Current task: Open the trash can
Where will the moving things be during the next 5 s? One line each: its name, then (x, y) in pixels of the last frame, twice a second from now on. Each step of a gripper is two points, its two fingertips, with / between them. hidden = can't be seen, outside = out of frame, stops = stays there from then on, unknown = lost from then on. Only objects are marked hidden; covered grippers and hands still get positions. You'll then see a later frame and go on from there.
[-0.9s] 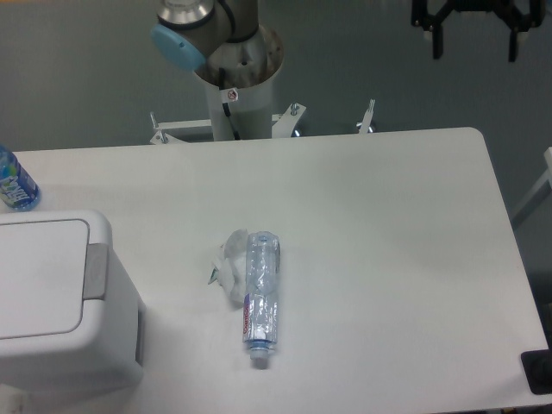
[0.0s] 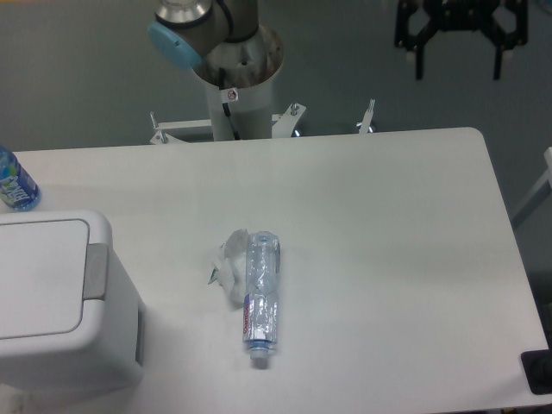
gripper: (498, 72)/(426, 73) (436, 140)/(365, 151) (346, 187)/(278, 193) (283, 231)/(213, 236) (219, 256)/(148, 258) (178, 269)/(106, 270) (175, 273)/(104, 273) (177, 276)/(106, 276) stops

